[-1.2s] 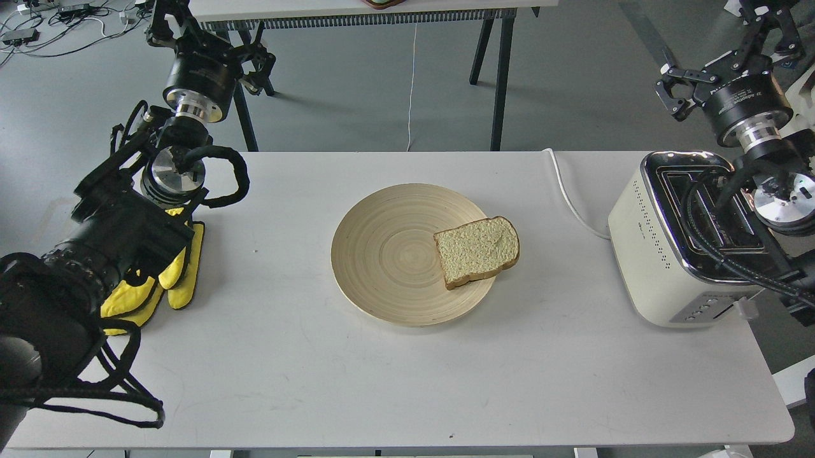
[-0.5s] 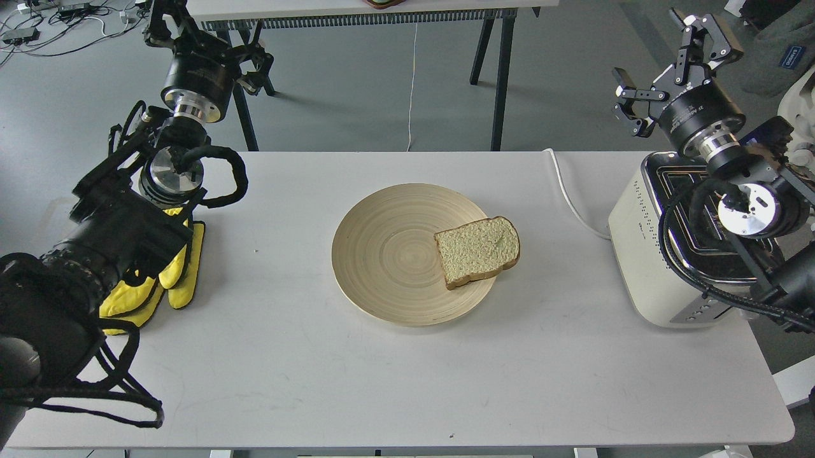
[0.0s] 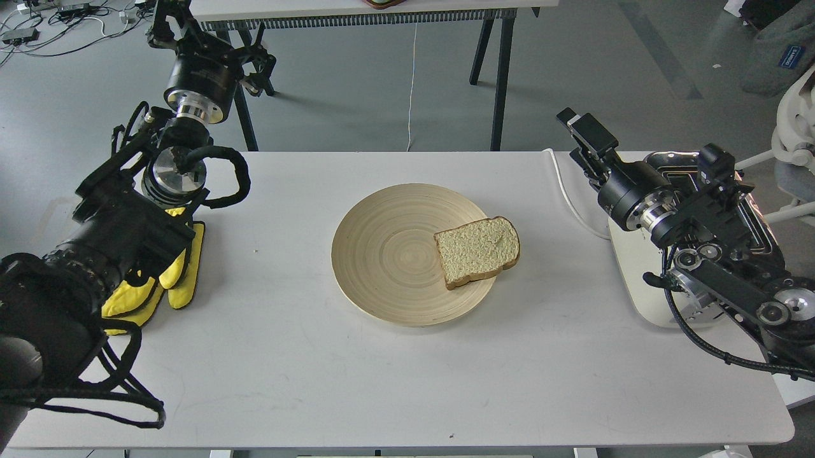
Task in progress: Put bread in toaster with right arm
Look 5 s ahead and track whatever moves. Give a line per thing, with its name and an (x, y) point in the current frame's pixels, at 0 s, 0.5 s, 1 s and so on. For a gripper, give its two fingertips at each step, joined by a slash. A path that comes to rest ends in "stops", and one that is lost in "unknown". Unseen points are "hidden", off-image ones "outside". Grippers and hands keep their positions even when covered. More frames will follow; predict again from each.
slice of bread: (478, 251) (478, 251) (478, 251) (548, 217) (648, 172) (730, 144) (740, 181) (718, 197) (691, 211) stops
robot's right gripper: (565, 115)/(578, 149) (518, 215)/(541, 234) (503, 231)/(517, 243) (504, 239)/(504, 239) (599, 146)/(600, 147) (791, 121)/(792, 122) (788, 154)/(789, 154) (741, 174)/(771, 178) (704, 103)/(749, 117) outside/(683, 49) (681, 12)/(624, 60)

